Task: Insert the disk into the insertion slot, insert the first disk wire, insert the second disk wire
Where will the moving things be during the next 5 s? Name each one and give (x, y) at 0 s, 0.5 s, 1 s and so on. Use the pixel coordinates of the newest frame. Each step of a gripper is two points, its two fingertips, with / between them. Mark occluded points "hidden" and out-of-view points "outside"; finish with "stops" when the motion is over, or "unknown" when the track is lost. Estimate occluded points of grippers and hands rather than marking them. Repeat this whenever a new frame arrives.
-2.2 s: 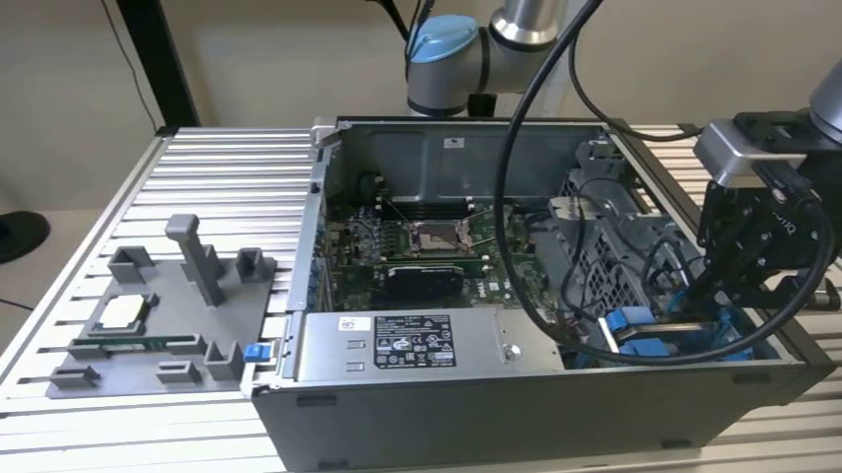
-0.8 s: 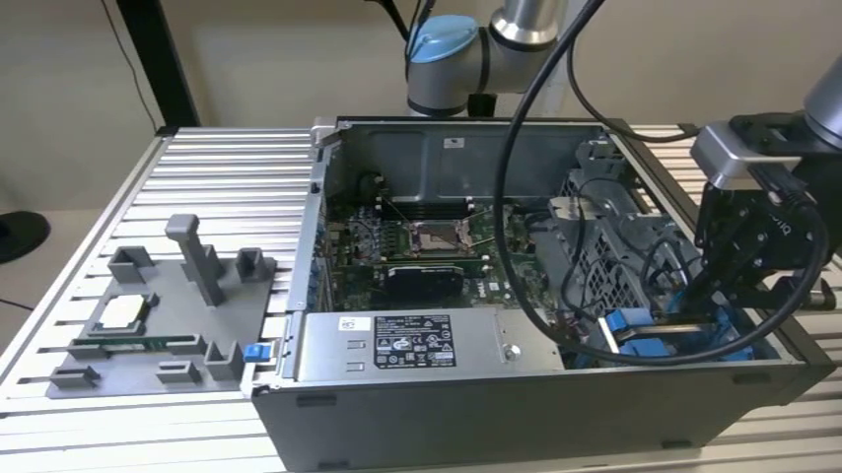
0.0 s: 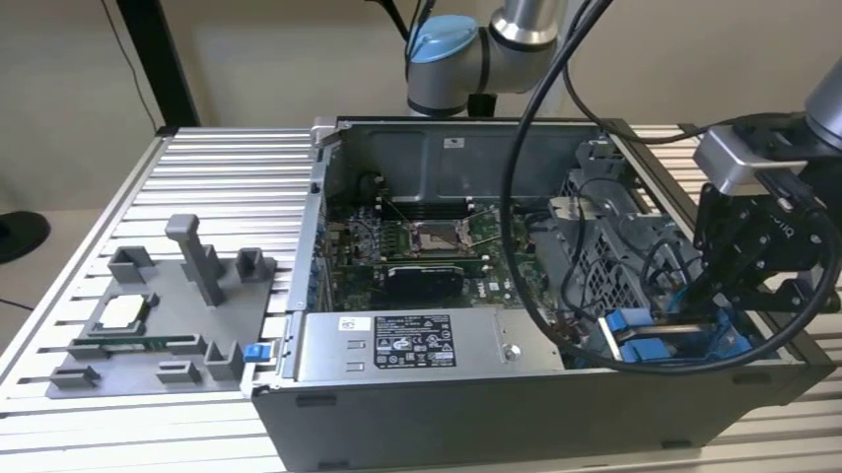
gripper: (696, 303)/(696, 303) (696, 304)/(696, 304) (697, 305)/(697, 305) (695, 306)/(695, 306) (693, 306)/(693, 306) (690, 308)/(690, 308) (687, 312)/(687, 312) (686, 313)/(686, 313) (692, 305)/(692, 305) (702, 293)/(702, 293) (707, 286)/(707, 286)

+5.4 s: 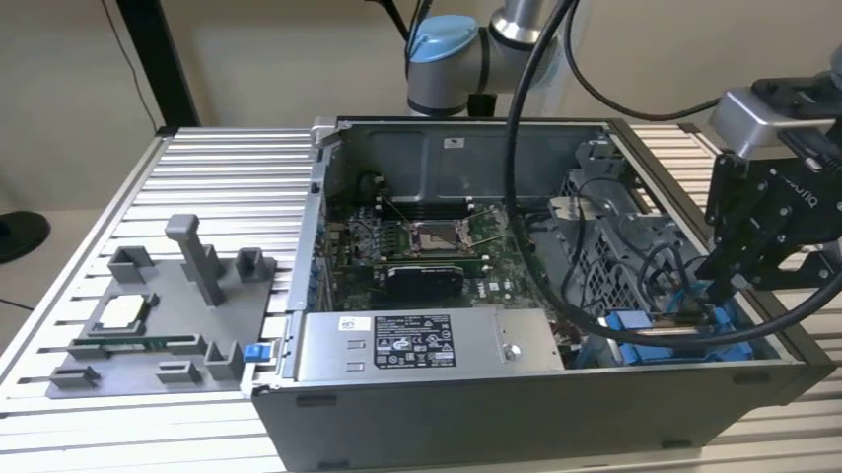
gripper: (711, 284)/(711, 284) (718, 279)/(718, 279) (724, 277)/(724, 277) (725, 277)/(725, 277) (725, 277)/(725, 277) (730, 276)/(730, 276) (736, 276)/(736, 276) (738, 275)/(738, 275) (737, 278)/(737, 278) (734, 281)/(734, 281) (717, 236)/(775, 315)

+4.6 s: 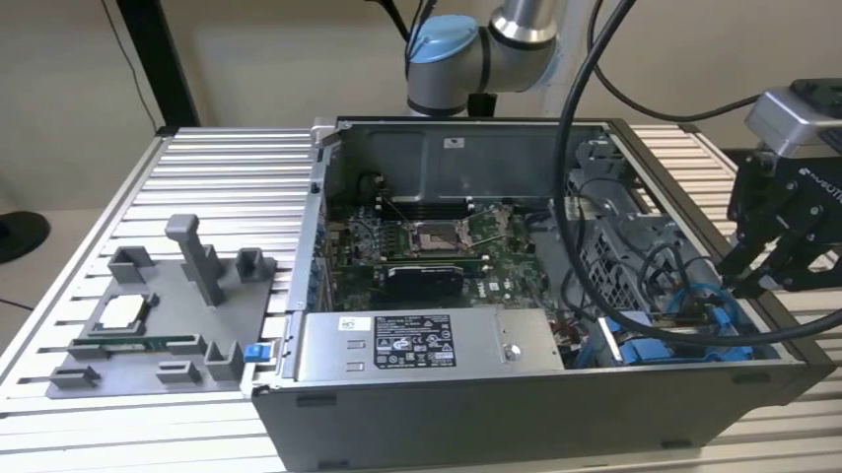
gripper: (734, 282)/(734, 282) (718, 236)/(776, 315) (723, 234)/(781, 313) (721, 233)/(777, 312) (719, 230)/(773, 310) (716, 225)/(766, 305) (716, 225)/(766, 305) (716, 224)/(765, 304) (728, 268)/(728, 268) stops

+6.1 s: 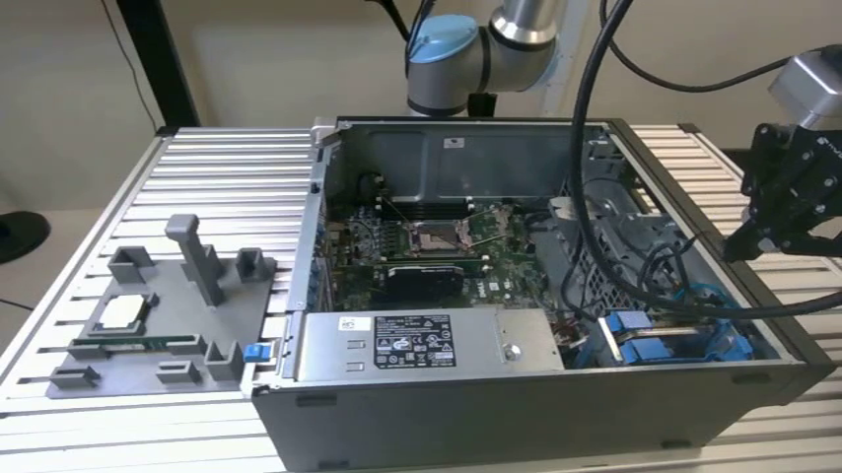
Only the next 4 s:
black disk wire: (674, 255) (673, 252) (669, 250) (665, 249) (661, 249) (657, 248) stops
gripper: (737, 250)/(737, 250) (738, 245)/(738, 245) (731, 245)/(731, 245) (720, 245)/(720, 245) (709, 246)/(709, 246) (701, 246)/(701, 246) (696, 246)/(696, 246) stops

